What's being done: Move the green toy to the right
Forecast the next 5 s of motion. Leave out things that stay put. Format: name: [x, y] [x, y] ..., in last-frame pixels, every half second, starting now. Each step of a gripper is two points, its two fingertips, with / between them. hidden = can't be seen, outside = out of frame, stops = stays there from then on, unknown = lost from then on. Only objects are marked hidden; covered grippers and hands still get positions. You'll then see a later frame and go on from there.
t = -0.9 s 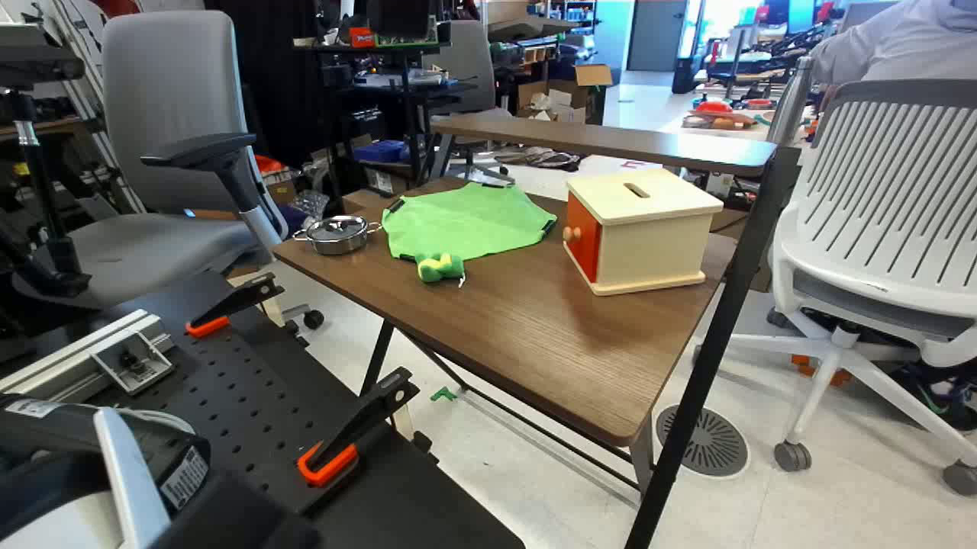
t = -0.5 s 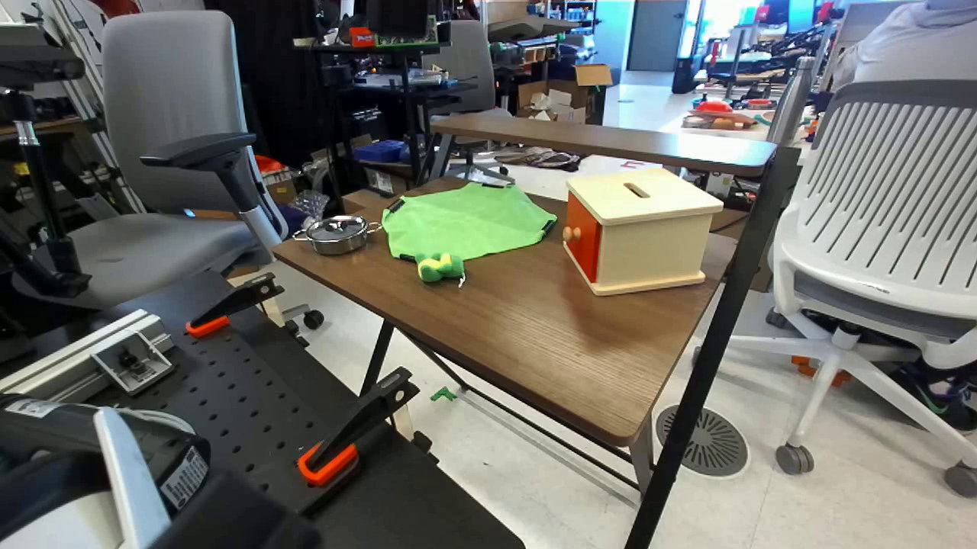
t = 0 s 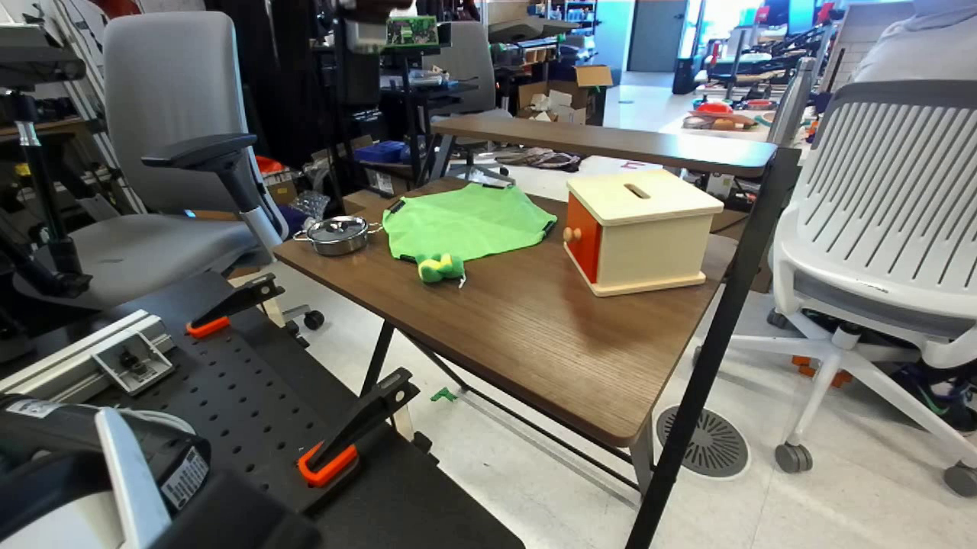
green plush toy: [440, 267] [440, 267] [440, 267] [440, 267] [440, 267] [440, 267] [440, 267] [441, 268] [443, 266] [453, 247] [494, 238]
gripper: [354, 97]/[293, 68] [355, 141]/[313, 121] [400, 198]/[361, 176] [416, 232]/[378, 209] [431, 249]/[395, 225] [437, 266]/[404, 242] [434, 270]/[414, 255] [432, 260]/[430, 259] [433, 259]/[432, 259] [425, 241]/[425, 241] [486, 224]/[485, 224]

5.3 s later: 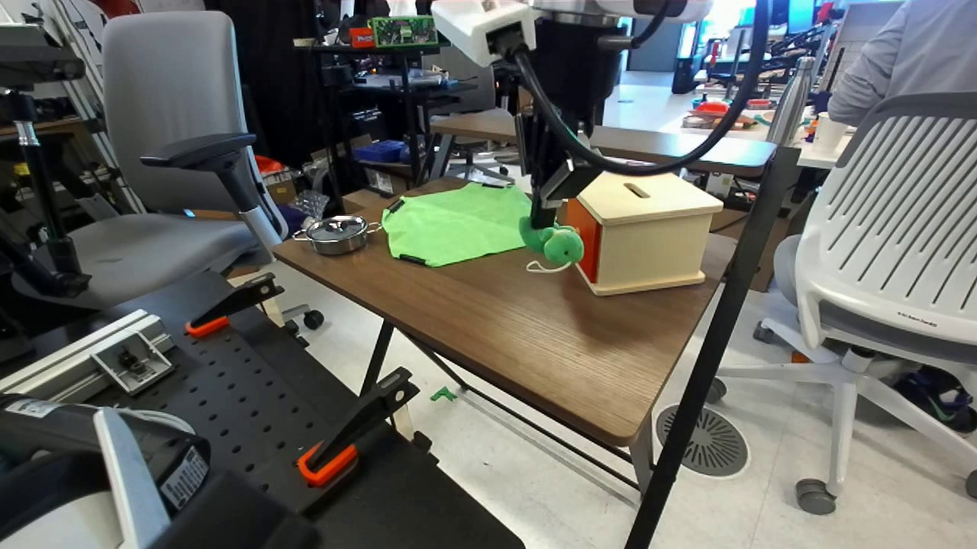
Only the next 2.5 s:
green plush toy: [551, 239] [591, 300] [606, 324] [619, 346] stops
gripper: [540, 228]/[539, 228] [584, 286]/[584, 286] [616, 326]/[616, 326] [614, 337]/[613, 331] [615, 339]/[608, 304] [568, 303]/[550, 250]

